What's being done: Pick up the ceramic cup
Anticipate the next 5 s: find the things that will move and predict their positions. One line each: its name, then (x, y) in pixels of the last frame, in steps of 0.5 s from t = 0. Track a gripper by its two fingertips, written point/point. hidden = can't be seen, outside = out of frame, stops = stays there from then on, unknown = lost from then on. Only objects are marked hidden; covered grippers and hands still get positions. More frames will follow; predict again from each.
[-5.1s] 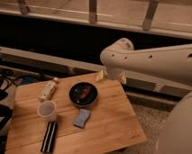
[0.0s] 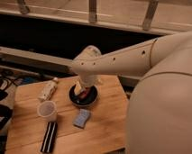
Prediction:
robot's right gripper: (78, 93)/(100, 84) (77, 96)/(98, 85) (74, 99)/(94, 87) (71, 101)/(92, 88) (70, 103)/(90, 89) (69, 104)/(88, 90) (62, 96)/(81, 83) (46, 90)/(66, 78) (46, 94)/(66, 81) (46, 100)/(66, 88) (46, 113)/(67, 100)

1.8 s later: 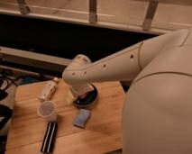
translucent white cup: (48, 111) (48, 111) (48, 111) (48, 111) (48, 111) (48, 111) (48, 111) (48, 111) (48, 111) (49, 114) (52, 111)
robot's right gripper: (70, 103)/(90, 89) (69, 104)/(88, 90) (67, 102)/(86, 87) (52, 91)/(71, 79) (45, 92)/(65, 79) (46, 95)/(65, 83) (46, 111)/(67, 98) (48, 112)/(64, 102) (49, 115)/(65, 105) (55, 114)/(60, 111) (59, 109)/(61, 108)

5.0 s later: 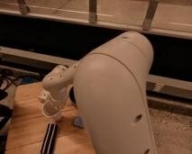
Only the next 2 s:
translucent white cup: (52, 111) (56, 109) (56, 108) (57, 107) (58, 107)
robot's right gripper: (59, 109)/(61, 108) (64, 107)/(66, 106) (63, 106)/(65, 105) (65, 106)/(67, 105) (65, 106)/(67, 105)

